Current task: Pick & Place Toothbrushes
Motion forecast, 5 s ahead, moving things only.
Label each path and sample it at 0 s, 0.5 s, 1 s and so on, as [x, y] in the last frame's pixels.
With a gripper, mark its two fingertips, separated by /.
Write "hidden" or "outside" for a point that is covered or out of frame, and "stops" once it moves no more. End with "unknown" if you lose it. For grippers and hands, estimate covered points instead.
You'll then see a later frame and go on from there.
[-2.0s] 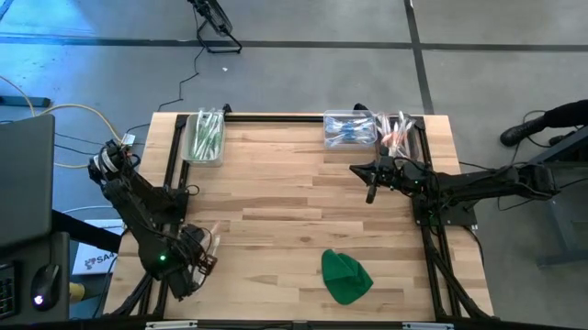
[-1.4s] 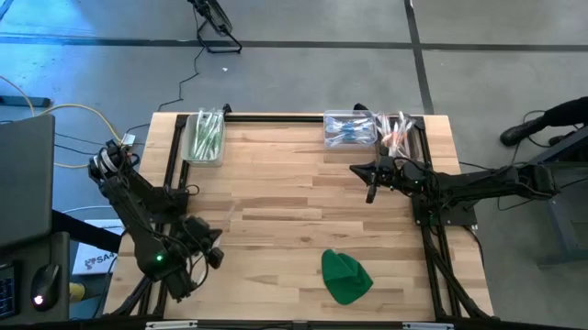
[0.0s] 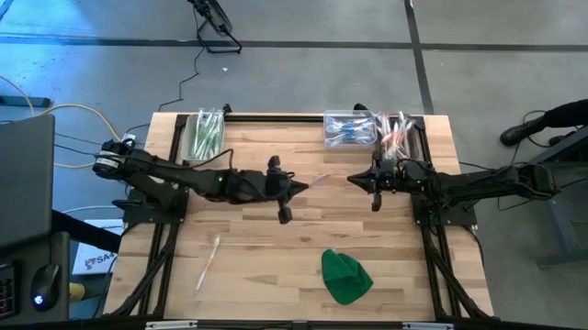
wrapped orange toothbrush: [310, 185] [322, 188] [324, 190] [325, 191] [326, 192] [326, 192] [333, 179] [374, 142] [394, 134] stops
robot's left gripper: [308, 187]/[308, 187] [322, 190]/[322, 190] [322, 192]/[322, 192] [322, 194]/[322, 194] [322, 194]/[322, 194] [322, 192]/[323, 195] [312, 181]/[313, 190] [304, 183]/[306, 192] stops
robot's right gripper: [347, 178]/[347, 178] [346, 187]/[346, 179] [332, 193]/[331, 180] [326, 197]/[324, 184] [325, 191]/[325, 190] [325, 191]/[325, 190] [329, 178]/[329, 177] [376, 132]/[377, 131] [403, 122]/[404, 122] [400, 129]/[401, 129] [401, 135]/[405, 135]

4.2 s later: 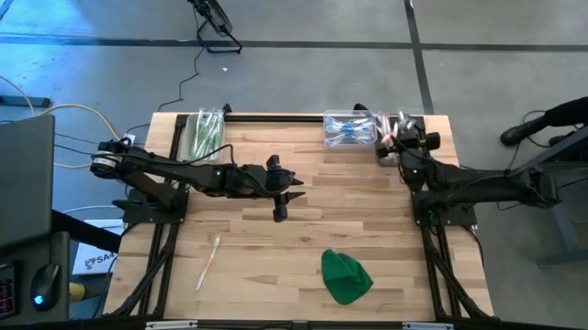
robot's left gripper: [304, 183]/[305, 192] [304, 183]/[305, 192] [304, 183]/[305, 192] [303, 184]/[304, 192] [282, 200]/[284, 207] [221, 236]/[227, 241] [209, 250]/[216, 254] [206, 263]/[213, 265] [206, 266]/[213, 268] [209, 266]/[211, 267] [218, 259]/[218, 259]
robot's right gripper: [400, 124]/[402, 123] [399, 134]/[401, 134] [401, 132]/[409, 132] [381, 127]/[388, 124] [356, 164]/[357, 162] [354, 162]/[355, 160] [351, 162]/[352, 160] [349, 163]/[350, 161] [349, 165]/[349, 163] stops

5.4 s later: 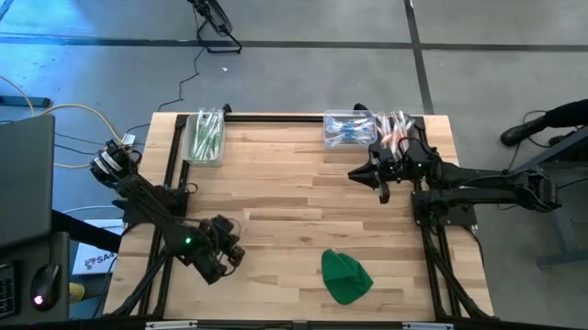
wrapped orange and white toothbrush: [236, 238] [275, 212] [300, 195] [301, 192] [301, 192] [301, 191] [311, 182] [355, 142] [380, 128] [390, 131] [393, 134]
robot's left gripper: [238, 238]/[238, 238] [276, 216]/[276, 216] [304, 194]/[304, 194] [304, 193]/[304, 194] [303, 194]/[303, 194] [303, 194]/[303, 195] [302, 181]/[304, 192] [283, 163]/[288, 175] stops
robot's right gripper: [348, 176]/[348, 174] [349, 187]/[348, 185] [343, 189]/[343, 186] [323, 192]/[322, 183] [301, 198]/[299, 186] [299, 191]/[299, 190] [304, 188]/[304, 188] [342, 144]/[342, 143] [385, 122]/[386, 122] [396, 130]/[397, 130] [395, 128]/[403, 126]

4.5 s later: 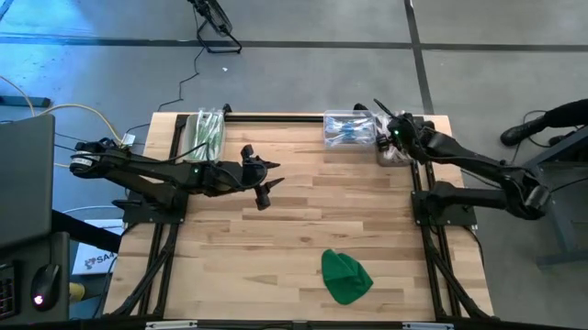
robot's left gripper: [280, 165]/[284, 177] [280, 165]/[285, 177] [280, 165]/[284, 177] [281, 167]/[283, 171] [263, 170]/[263, 171] [243, 177]/[243, 177] [235, 180]/[235, 180] [237, 187]/[237, 187] [237, 197]/[237, 197] stops
robot's right gripper: [396, 130]/[397, 130] [395, 128]/[403, 126] [391, 115]/[401, 111] [358, 137]/[359, 137] [362, 150]/[363, 150] [383, 155]/[383, 155] [384, 165]/[385, 165] [381, 173]/[382, 173] [372, 184]/[372, 184] stops

